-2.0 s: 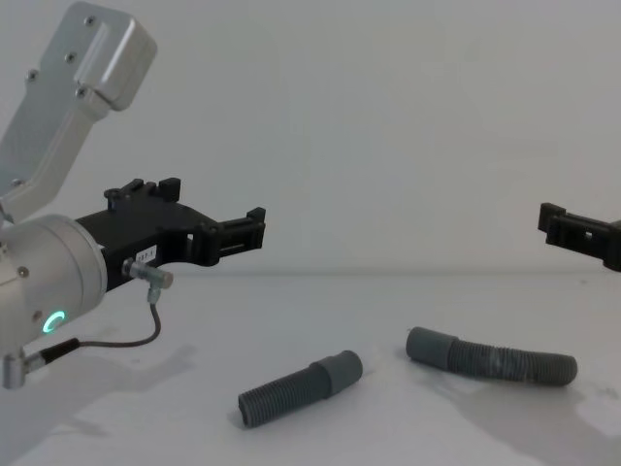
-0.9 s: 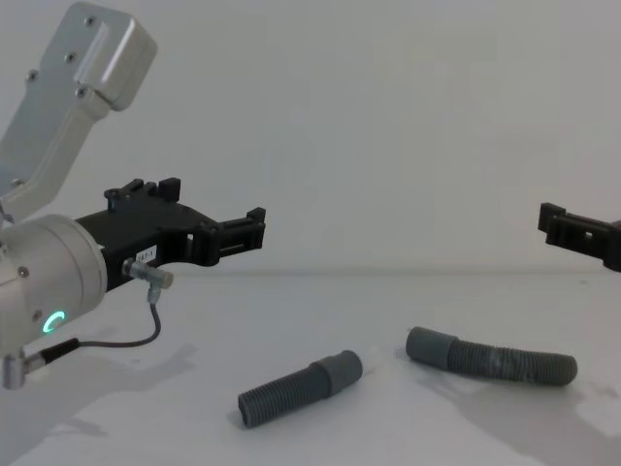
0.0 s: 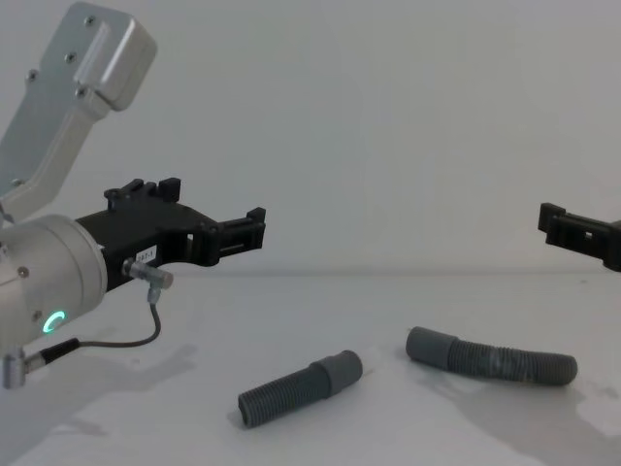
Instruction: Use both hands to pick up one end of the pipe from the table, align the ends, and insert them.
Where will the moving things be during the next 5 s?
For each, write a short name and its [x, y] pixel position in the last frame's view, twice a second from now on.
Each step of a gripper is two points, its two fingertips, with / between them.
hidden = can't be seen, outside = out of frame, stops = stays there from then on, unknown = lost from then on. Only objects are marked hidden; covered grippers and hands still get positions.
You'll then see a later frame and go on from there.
robot's left gripper: [180, 185]/[261, 217] [207, 178]/[285, 209] [272, 200]/[344, 232] [292, 246]/[360, 277] [290, 290]/[358, 324] [302, 321]/[369, 360] [296, 330]/[364, 371] [294, 337]/[362, 377] [299, 346]/[367, 387] [297, 356]/[366, 397] [286, 362]/[354, 404]
robot's right gripper: [547, 217]/outside [533, 220]/[615, 201] [515, 247]/[576, 216] [520, 270]/[564, 237] [510, 285]/[548, 255] [493, 310]/[529, 282] [476, 332]/[512, 303] [468, 353]/[503, 323] [467, 366]/[501, 335] [463, 368]/[497, 335] [463, 373]/[496, 340]

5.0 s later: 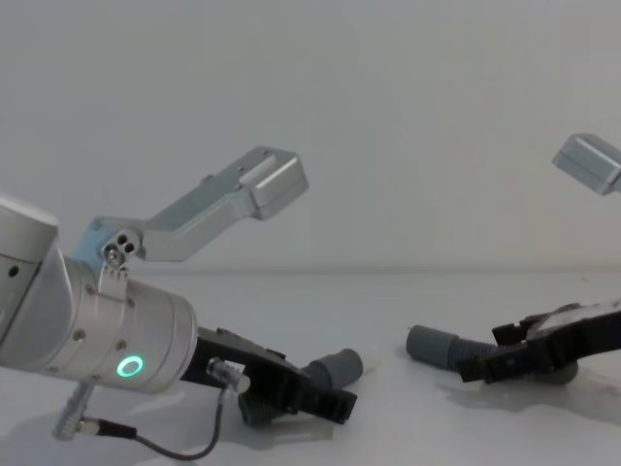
robot's left gripper: [286, 362]/[354, 404] [281, 366]/[348, 409] [283, 370]/[343, 408] [285, 373]/[340, 407] [288, 375]/[336, 406] [290, 377]/[332, 404] [293, 379]/[329, 402] [296, 381]/[324, 399] [298, 382]/[321, 397] stops
robot's right gripper: [463, 373]/[496, 340] [463, 375]/[497, 343] [469, 369]/[490, 349] [477, 363]/[486, 354] [477, 363]/[486, 354] [477, 363]/[486, 354] [477, 363]/[486, 354] [477, 363]/[486, 354] [477, 363]/[486, 354] [477, 363]/[486, 354] [477, 358]/[487, 349]

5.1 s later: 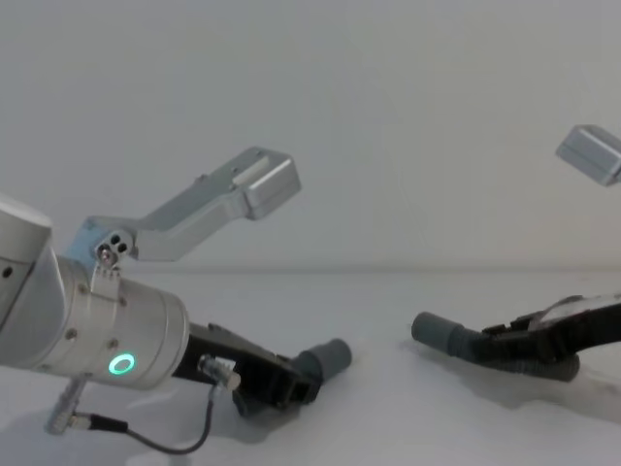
gray corrugated pipe with white connector: [297, 377] [303, 332] [309, 287] [313, 252] [306, 262] [299, 269] stops
long gray corrugated pipe: [493, 350] [514, 336] [534, 321] [549, 310] [537, 310] [522, 306] [498, 288] [478, 277] [461, 272] [451, 271] [441, 269]
robot's left gripper: [297, 373]/[318, 387] [305, 296]/[326, 311] [306, 252]/[323, 272] [299, 248]/[309, 274] [288, 255]/[292, 284] [283, 259]/[286, 289] stops
robot's right gripper: [478, 353]/[487, 344] [495, 303]/[504, 293] [525, 306]/[533, 292] [552, 320]/[556, 300] [553, 327]/[553, 303] [531, 323]/[529, 296] [507, 304]/[503, 278] [482, 293]/[478, 268] [465, 288]/[461, 263] [455, 287]/[451, 262] [446, 285]/[441, 260]

